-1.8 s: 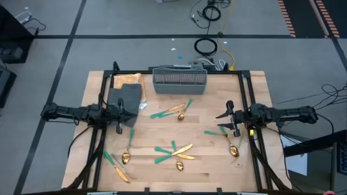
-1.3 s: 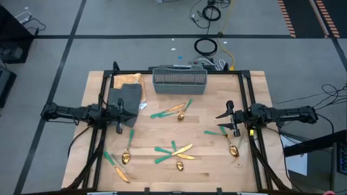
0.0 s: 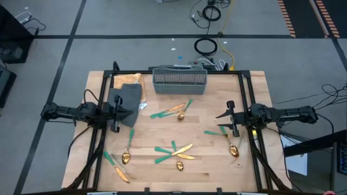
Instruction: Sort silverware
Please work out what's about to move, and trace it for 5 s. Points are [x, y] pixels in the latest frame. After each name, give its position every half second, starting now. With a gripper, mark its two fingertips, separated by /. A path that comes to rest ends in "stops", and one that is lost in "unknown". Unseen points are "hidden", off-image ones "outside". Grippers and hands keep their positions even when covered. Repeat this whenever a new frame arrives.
large gold spoon with green handle: [128, 147] [128, 147] [128, 147] [128, 147] [128, 147] [128, 147] [128, 147] [129, 147] [130, 146] [135, 140] [156, 114]
robot's left gripper: [134, 113]/[133, 113] [130, 103]/[130, 103] [136, 105]/[136, 106] [141, 128]/[141, 130] [132, 136]/[133, 136] [130, 139]/[133, 140] [130, 141]/[135, 143] [126, 145]/[132, 147] [126, 145]/[129, 146] [136, 140]/[136, 140] [158, 113]/[158, 114]
robot's right gripper: [217, 125]/[216, 119] [225, 118]/[224, 111] [227, 122]/[225, 115] [224, 123]/[222, 117] [216, 122]/[215, 115] stops

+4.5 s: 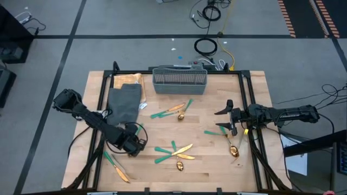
large gold spoon with green handle: [135, 140] [156, 114] [163, 88] [169, 66] [164, 62] [162, 68] hidden hidden hidden hidden [181, 78]
robot's left gripper: [136, 140]/[136, 140] [158, 113]/[158, 114] [144, 78]/[143, 78] [176, 69]/[176, 69] [162, 59]/[162, 60] [167, 72]/[167, 72] [164, 71]/[164, 71] [164, 73]/[163, 73] [165, 72]/[163, 73] [172, 58]/[171, 59] [151, 67]/[153, 69]
robot's right gripper: [215, 124]/[214, 115] [215, 124]/[214, 115] [215, 124]/[214, 115] [215, 123]/[214, 115] [215, 123]/[214, 115] [215, 123]/[214, 115] [215, 123]/[214, 115] [215, 123]/[214, 115] [215, 123]/[214, 115] [216, 115]/[216, 107] [211, 123]/[212, 115]

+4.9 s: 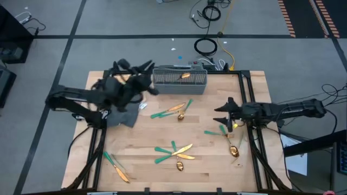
small gold utensil with green handle: [216, 134] [216, 134] hidden [204, 130] hidden hidden hidden hidden hidden [200, 79] [200, 79]
large gold spoon with green handle: [229, 141] [229, 141] [231, 141] [235, 141] stops
robot's left gripper: [152, 61]/[155, 63] [149, 90]/[150, 93] [148, 97]/[149, 100] [146, 94]/[147, 97] [141, 92]/[142, 95] [140, 91]/[141, 94] [140, 91]/[141, 94] [140, 92]/[141, 94] [139, 91]/[141, 94] [142, 97]/[143, 99] [140, 100]/[141, 103]
robot's right gripper: [212, 120]/[213, 112] [217, 135]/[217, 127] [218, 138]/[218, 133] [212, 126]/[212, 126] [212, 90]/[212, 90] [218, 66]/[218, 66] [209, 71]/[209, 71] [210, 75]/[208, 73] [213, 69]/[210, 65] [193, 101]/[194, 94] [174, 119]/[173, 113]

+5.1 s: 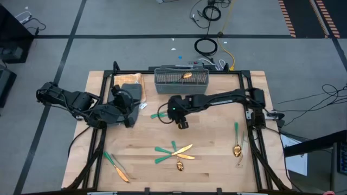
small gold utensil with green handle: [170, 114] hidden hidden hidden [182, 70] hidden hidden hidden hidden hidden hidden
robot's right gripper: [173, 118]/[172, 112] [175, 116]/[174, 111] [175, 113]/[175, 113] [177, 104]/[177, 104] [190, 65]/[190, 65] [188, 66]/[188, 66] [212, 61]/[212, 61] [212, 65]/[212, 65] [216, 68]/[216, 68] stops

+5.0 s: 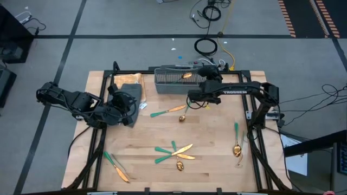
robot's left gripper: [136, 98]/[137, 100] [136, 97]/[137, 100] [135, 97]/[136, 100] [135, 97]/[136, 100] [135, 97]/[136, 100] [138, 113]/[138, 116] [135, 146]/[134, 148] [127, 166]/[127, 168] [123, 169]/[122, 171] [125, 172]/[124, 174] [127, 169]/[126, 172]
robot's right gripper: [216, 67]/[216, 67] [215, 72]/[215, 72] [211, 73]/[211, 73] [211, 75]/[211, 75] [211, 77]/[209, 75] [211, 70]/[209, 66] [214, 75]/[215, 69] [213, 77]/[214, 71] [212, 79]/[213, 74] [211, 82]/[212, 76] [210, 83]/[211, 77]

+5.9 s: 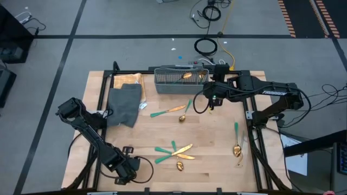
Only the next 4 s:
gold fork with gray handle: hidden hidden hidden hidden hidden hidden [140, 157] [145, 110] [166, 78]
robot's left gripper: [130, 167]/[129, 170] [128, 171]/[127, 173] [128, 163]/[126, 171] [127, 166]/[124, 175] [129, 167]/[126, 176] [130, 168]/[130, 169] [142, 151]/[142, 151] [144, 103]/[144, 103] [170, 78]/[171, 78]
robot's right gripper: [210, 84]/[211, 78] [209, 86]/[210, 80] [209, 87]/[210, 81] [209, 87]/[210, 81] [209, 88]/[210, 82] [209, 88]/[210, 82] [210, 84]/[212, 79] [226, 66]/[231, 62] [241, 62]/[247, 58]

